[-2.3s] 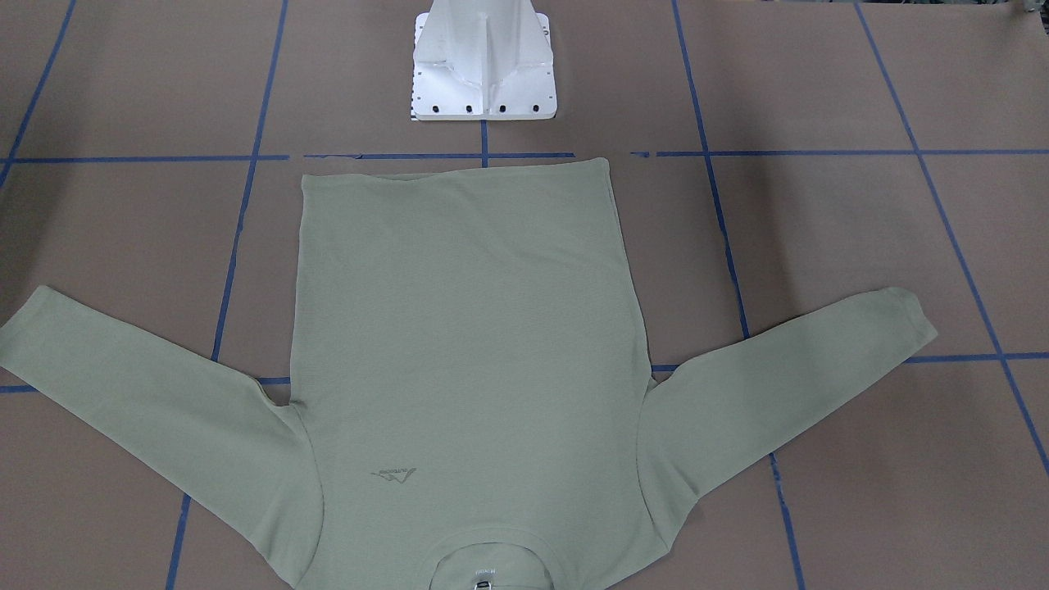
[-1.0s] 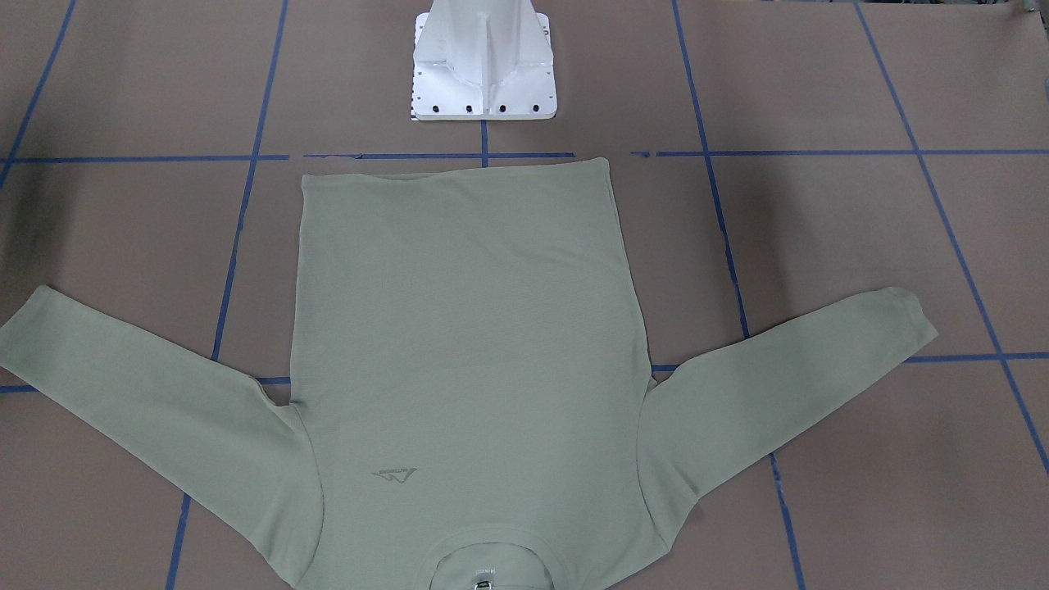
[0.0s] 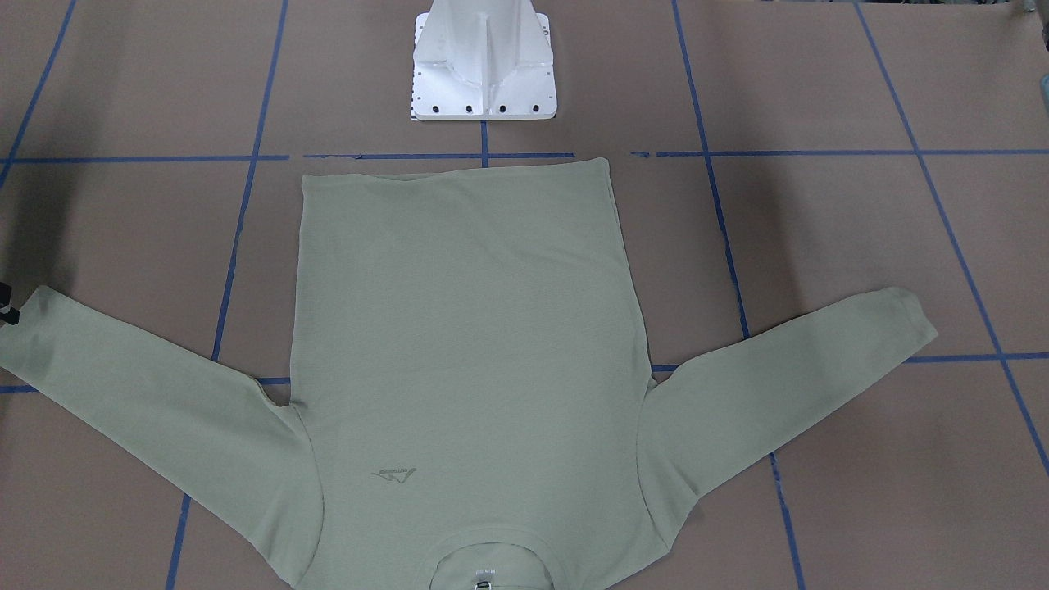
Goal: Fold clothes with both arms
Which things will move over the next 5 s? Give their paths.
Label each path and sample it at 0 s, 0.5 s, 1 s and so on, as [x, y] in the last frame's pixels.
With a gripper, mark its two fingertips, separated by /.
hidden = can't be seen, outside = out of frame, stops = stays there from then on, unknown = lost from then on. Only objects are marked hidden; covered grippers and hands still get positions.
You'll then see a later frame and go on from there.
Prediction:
green long-sleeved shirt: [467, 398] [467, 398] [467, 398] [467, 398] [467, 398] [467, 398] [467, 398] [472, 399] [478, 400] [483, 402] [494, 399]
robot's left gripper: outside outside outside/[1047, 259] outside/[1047, 259] outside/[1047, 259] outside/[1047, 259] outside/[1047, 259] outside/[1043, 256] stops
robot's right gripper: [19, 319]/outside [34, 316]/outside [43, 311]/outside [50, 309]/outside [49, 311]/[1, 325] [43, 317]/[8, 328] [28, 323]/[16, 326] [29, 318]/[28, 319] [120, 361]/[119, 361] [298, 384]/[297, 385] [499, 375]/[498, 376]

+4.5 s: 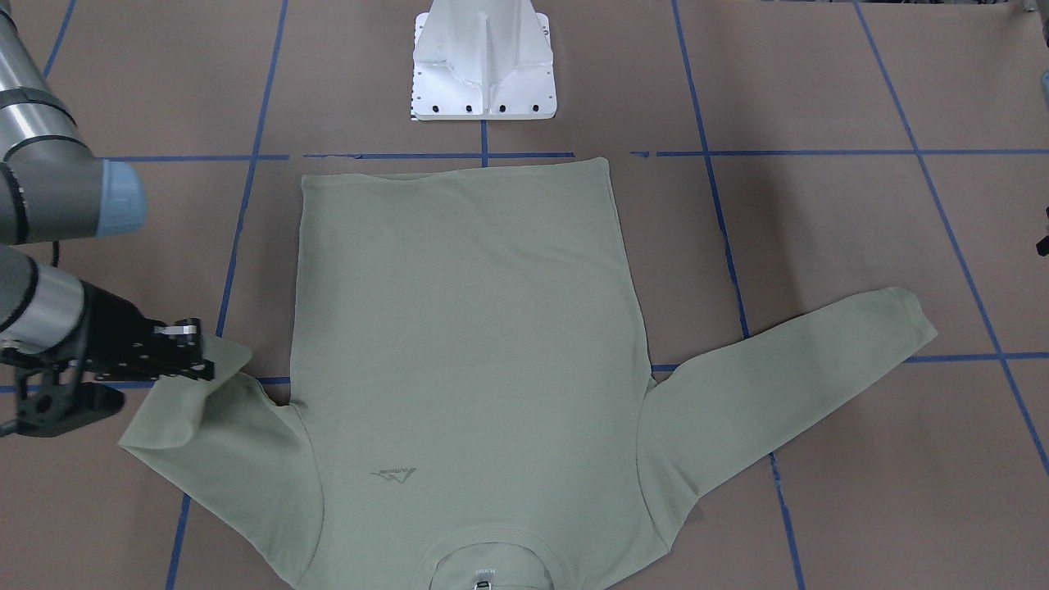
green long-sleeved shirt: [483, 402] [495, 399] [506, 396] stops
robot's left gripper: outside/[1041, 254] outside/[1041, 253] outside/[1041, 253] outside/[1040, 253] outside/[1040, 255] outside/[1016, 271] [992, 292]/[937, 292] [951, 291]/[907, 303] [932, 299]/[890, 314] stops
robot's right gripper: [305, 385]/[304, 385] [504, 374]/[502, 374] [604, 343]/[603, 344] [629, 327]/[627, 328] [667, 307]/[633, 322] [645, 308]/[580, 324] [524, 339]/[454, 344] [356, 341]/[283, 353] [279, 349]/[203, 363] stops

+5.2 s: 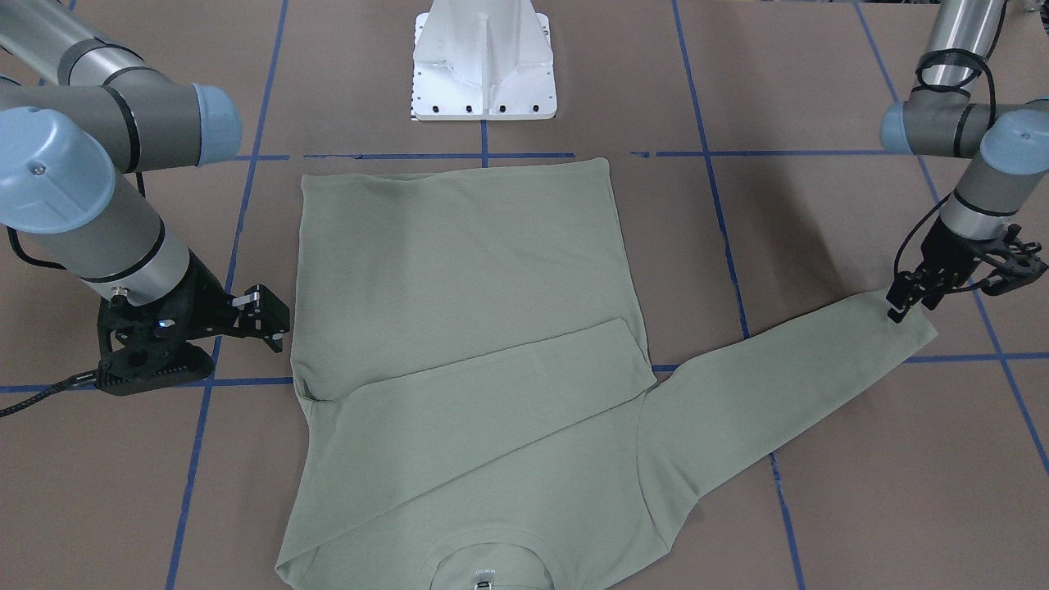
green long-sleeved shirt: [511, 395] [511, 395] [510, 395] [508, 396] [502, 397] [494, 396] [487, 394] [480, 391] stops
robot's left gripper: [925, 309]/[893, 320] [908, 315]/[905, 317] [900, 316]/[899, 316] [863, 319]/[863, 319] [778, 347]/[778, 347] [653, 379]/[653, 379] [464, 354]/[464, 354] [368, 342]/[368, 342] [351, 338]/[350, 338] [336, 319]/[322, 325] [402, 319]/[347, 334]
robot's right gripper: [277, 347]/[201, 363] [277, 347]/[201, 362] [269, 347]/[192, 362] [219, 329]/[143, 344] [181, 312]/[106, 324] [151, 299]/[78, 308] [148, 298]/[75, 307] [147, 298]/[75, 306] [149, 298]/[76, 307] stops

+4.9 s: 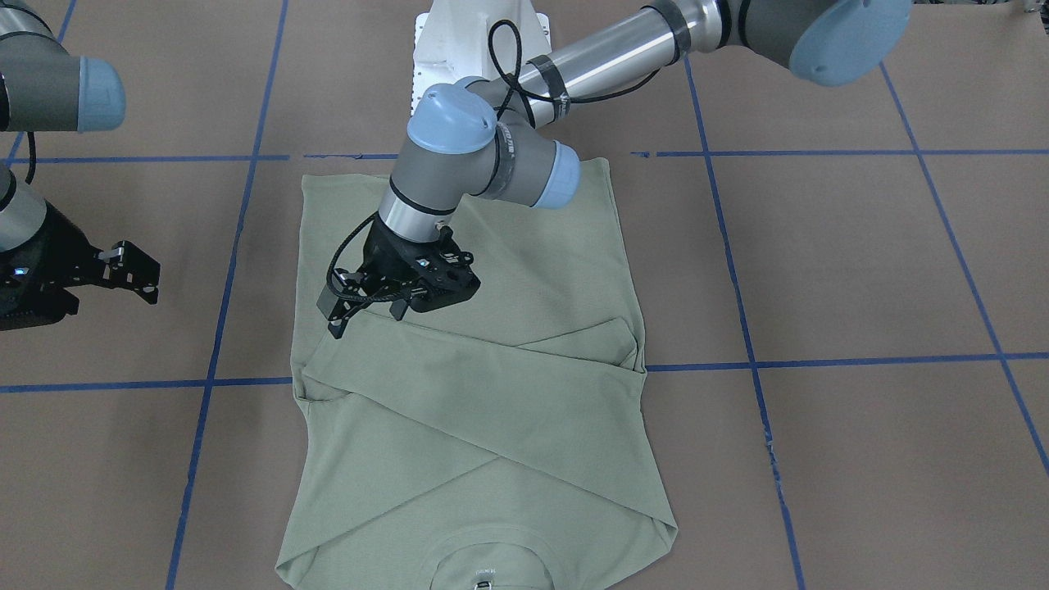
robot's left gripper: [389, 318]/[334, 333] [510, 291]/[455, 299] [607, 233]/[553, 230] [623, 206]/[569, 201] [624, 204]/[570, 198] [623, 202]/[570, 195] [623, 201]/[569, 195] [622, 201]/[568, 194] [624, 203]/[571, 197] [645, 195]/[596, 196] [621, 160]/[579, 169]
robot's right gripper: [155, 298]/[82, 308] [213, 281]/[148, 289] [297, 220]/[243, 224] [327, 193]/[277, 196] [330, 189]/[284, 192] [329, 188]/[292, 190] [328, 187]/[298, 189] [322, 187]/[308, 188] [318, 184]/[317, 184] [328, 175]/[326, 175] [333, 175]/[331, 175]

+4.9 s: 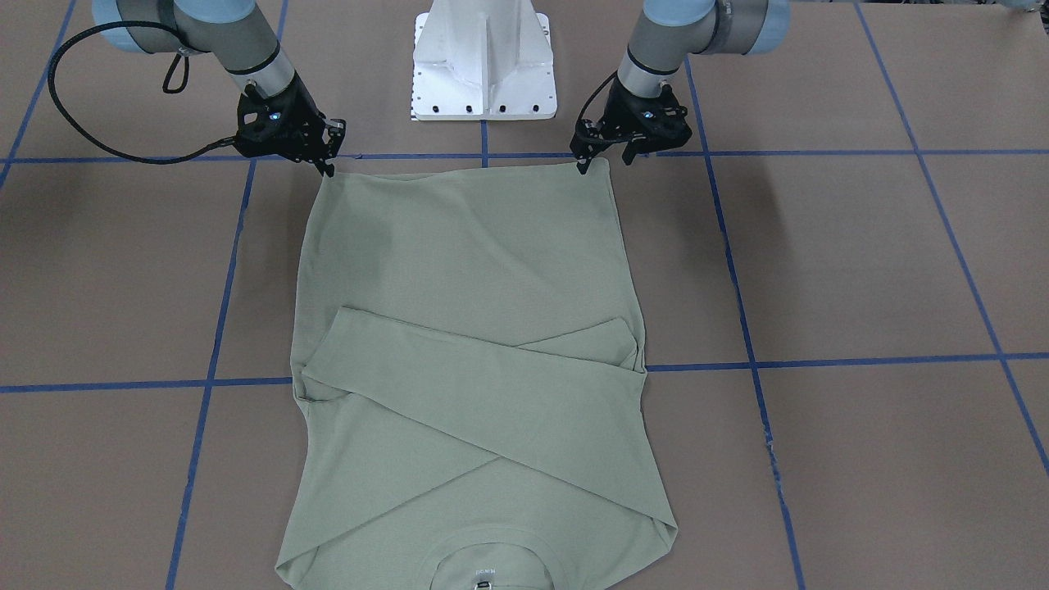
green long-sleeved shirt: [472, 390] [472, 390] [472, 390] [472, 390] [472, 390] [472, 390] [472, 390] [473, 382] [475, 371] [480, 352] [485, 334]
robot's left gripper: [624, 165]/[582, 173] [616, 153]/[577, 163] [622, 161]/[586, 171] [621, 164]/[589, 173] [610, 166]/[592, 172] [596, 168]/[595, 168] [599, 170]/[598, 171] [604, 138]/[603, 139] [602, 78]/[601, 78] [600, 48]/[599, 48] [616, 80]/[614, 80]
robot's right gripper: [333, 174]/[331, 175] [333, 175]/[331, 175] [332, 175]/[330, 175] [330, 176]/[328, 176] [327, 178]/[325, 178] [326, 178]/[325, 178] [327, 177]/[325, 177] [322, 157]/[320, 157] [312, 128]/[310, 128] [296, 73]/[294, 73] [306, 115]/[304, 115]

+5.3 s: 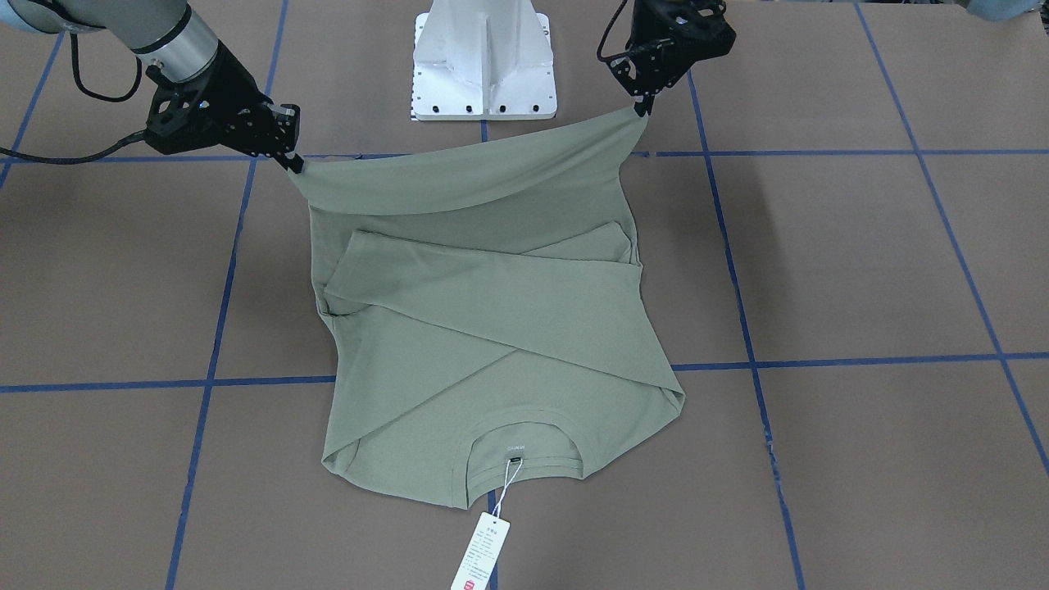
green long-sleeved shirt: [488, 321] [492, 339] [495, 356] [498, 365] stops
robot's left gripper: [642, 114]/[640, 115] [672, 183]/[670, 184] [695, 284]/[694, 284] [692, 351]/[691, 352] [706, 381]/[704, 382] [713, 398]/[712, 399] [710, 399]/[709, 400] [711, 399]/[708, 401] [724, 390]/[688, 405] [723, 368]/[666, 390] [719, 352]/[661, 373]
robot's right gripper: [301, 169]/[300, 169] [310, 278]/[308, 278] [322, 377]/[320, 377] [322, 428]/[320, 427] [325, 445]/[323, 444] [324, 460]/[322, 459] [313, 468]/[311, 467] [319, 469]/[313, 467] [335, 465]/[295, 454] [340, 383]/[284, 375] [332, 316]/[278, 313]

